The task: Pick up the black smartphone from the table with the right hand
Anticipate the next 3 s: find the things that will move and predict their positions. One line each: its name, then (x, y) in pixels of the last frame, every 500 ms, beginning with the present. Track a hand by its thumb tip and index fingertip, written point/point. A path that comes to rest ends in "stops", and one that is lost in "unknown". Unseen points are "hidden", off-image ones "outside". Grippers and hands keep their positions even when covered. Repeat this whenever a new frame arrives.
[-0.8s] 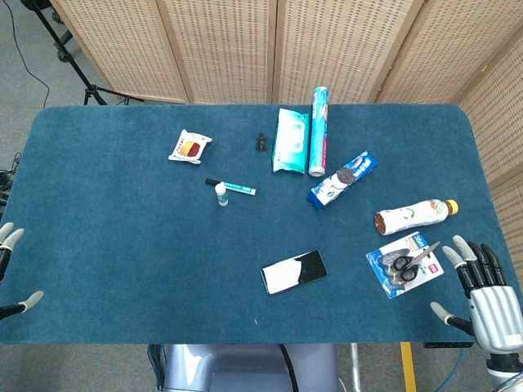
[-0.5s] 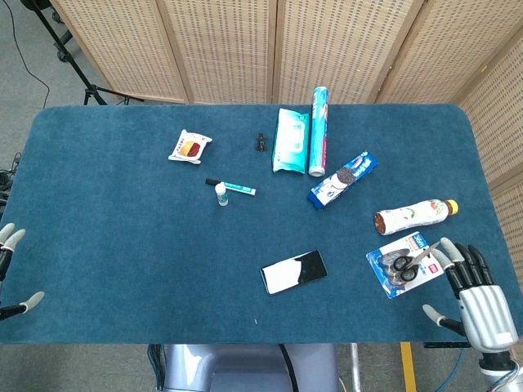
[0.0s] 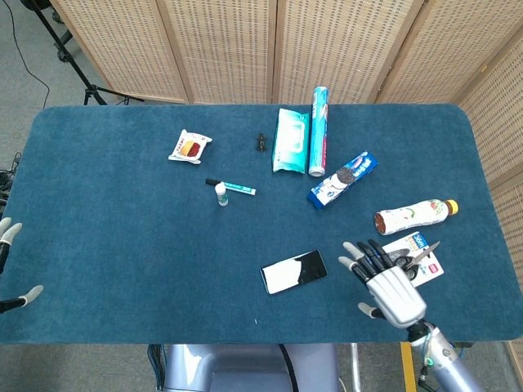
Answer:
black smartphone: (294, 272) (294, 272) (294, 272) (291, 267) (286, 260) (276, 249) (269, 243)
right robot hand: (360, 305)/(341, 259) (312, 296)/(292, 263) (300, 291)/(283, 265) (295, 282)/(281, 262) (285, 269)/(274, 255) (269, 251)/(258, 237) (261, 242)/(248, 220)

